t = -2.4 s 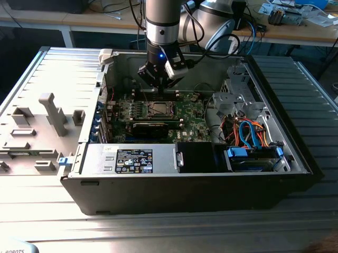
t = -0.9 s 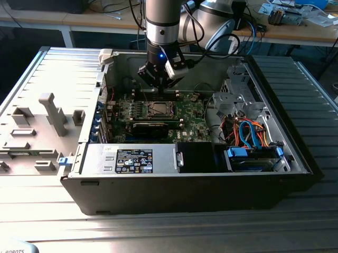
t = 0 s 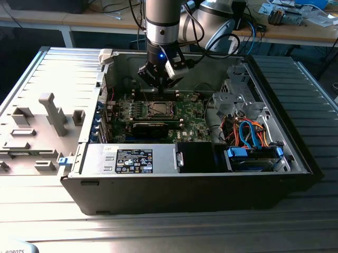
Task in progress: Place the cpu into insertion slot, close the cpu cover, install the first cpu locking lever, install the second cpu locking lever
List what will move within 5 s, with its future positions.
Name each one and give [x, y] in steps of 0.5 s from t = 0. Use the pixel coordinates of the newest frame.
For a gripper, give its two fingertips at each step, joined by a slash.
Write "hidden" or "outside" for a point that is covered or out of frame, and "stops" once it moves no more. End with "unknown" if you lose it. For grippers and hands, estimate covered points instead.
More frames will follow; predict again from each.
gripper: [161, 97]/[160, 97] [161, 97]/[160, 97] [160, 96]/[160, 96] [158, 96]/[157, 96] [152, 96]/[152, 96] [150, 96]/[150, 96] [149, 96]/[149, 96] [149, 96]/[149, 96] [147, 96]/[147, 96] [144, 96]/[144, 96] [142, 96]/[141, 96]

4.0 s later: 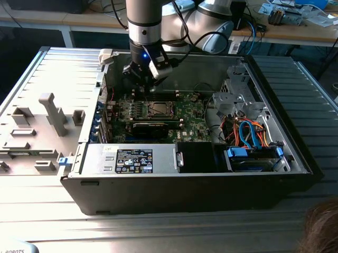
gripper: [147, 96]/[147, 96] [144, 96]/[144, 96] [142, 96]/[141, 96] [140, 96]/[140, 96] [140, 96]/[140, 96] [139, 95]/[139, 95] [139, 95]/[139, 95] [138, 93]/[138, 93] [138, 92]/[138, 92] stops

